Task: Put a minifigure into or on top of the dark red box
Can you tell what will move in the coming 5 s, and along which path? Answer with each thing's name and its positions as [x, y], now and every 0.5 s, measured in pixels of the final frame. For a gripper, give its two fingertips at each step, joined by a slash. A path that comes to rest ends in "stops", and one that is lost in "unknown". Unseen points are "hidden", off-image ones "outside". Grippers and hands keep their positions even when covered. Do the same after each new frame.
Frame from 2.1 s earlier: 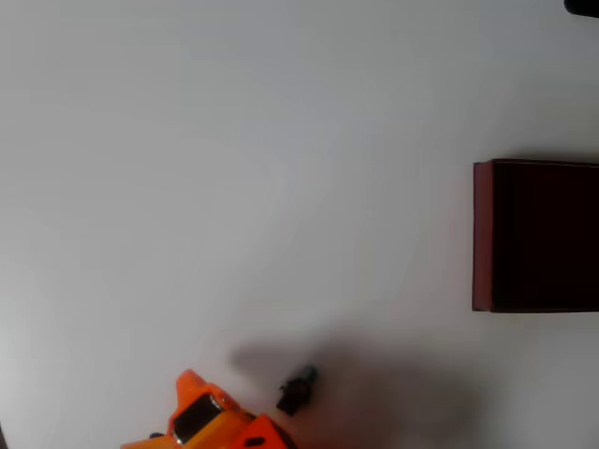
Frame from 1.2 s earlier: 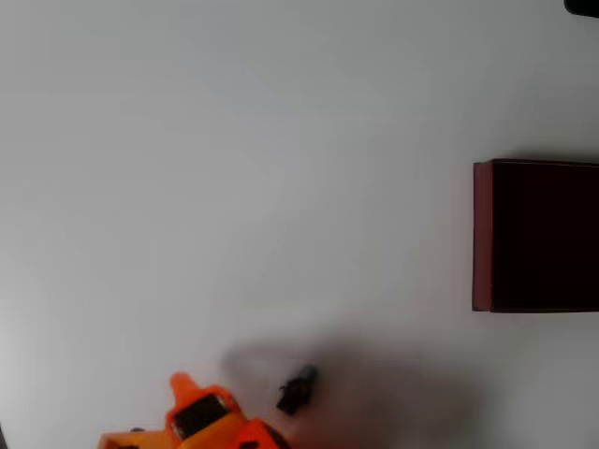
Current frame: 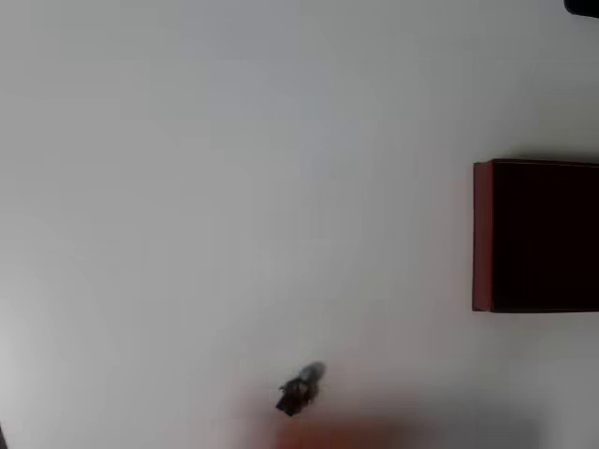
gripper: outside [174, 388]/[174, 388] [251, 297]/[255, 295] [307, 333]/[328, 335] [305, 373]/[336, 386] [305, 377]/[336, 393] [306, 382]/[336, 400] [279, 376]/[308, 395] [297, 359]/[326, 374] [302, 383]/[330, 399] [304, 381]/[332, 395]

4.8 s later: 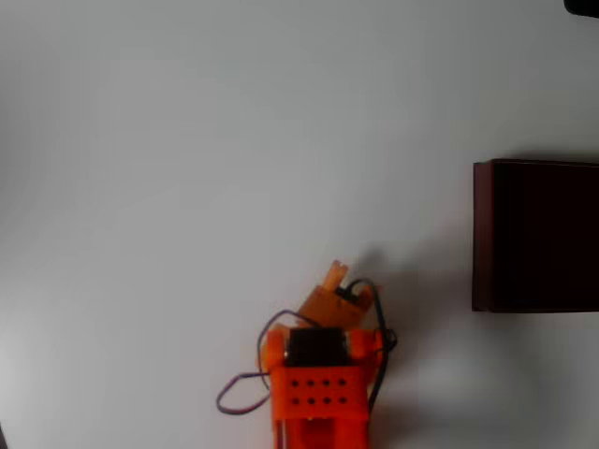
gripper: [300, 380]/[328, 395] [306, 378]/[331, 391] [296, 379]/[311, 388] [293, 382]/[301, 386] [288, 391]/[314, 407] [274, 386]/[298, 403] [266, 396]/[268, 397] [254, 401]/[254, 401] [272, 439]/[272, 439] [268, 434]/[268, 434] [326, 332]/[347, 336]

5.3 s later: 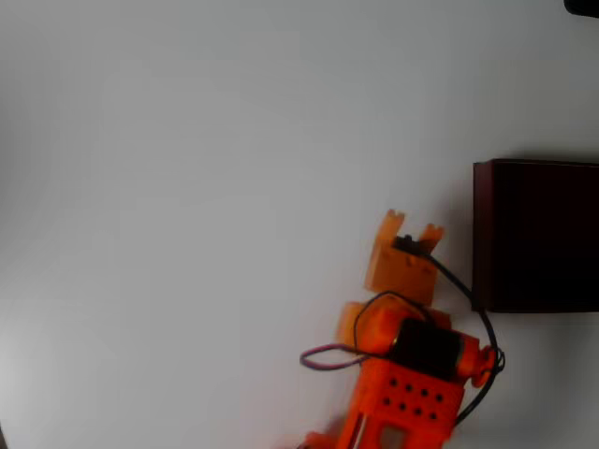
gripper: [363, 335]/[396, 344] [359, 361]/[391, 376] [364, 360]/[394, 374] [366, 369]/[392, 382] [364, 368]/[374, 373] [372, 351]/[382, 355] [495, 290]/[506, 293] [535, 256]/[559, 258] [436, 245]/[455, 231] [155, 366]/[155, 366] [131, 429]/[131, 429]

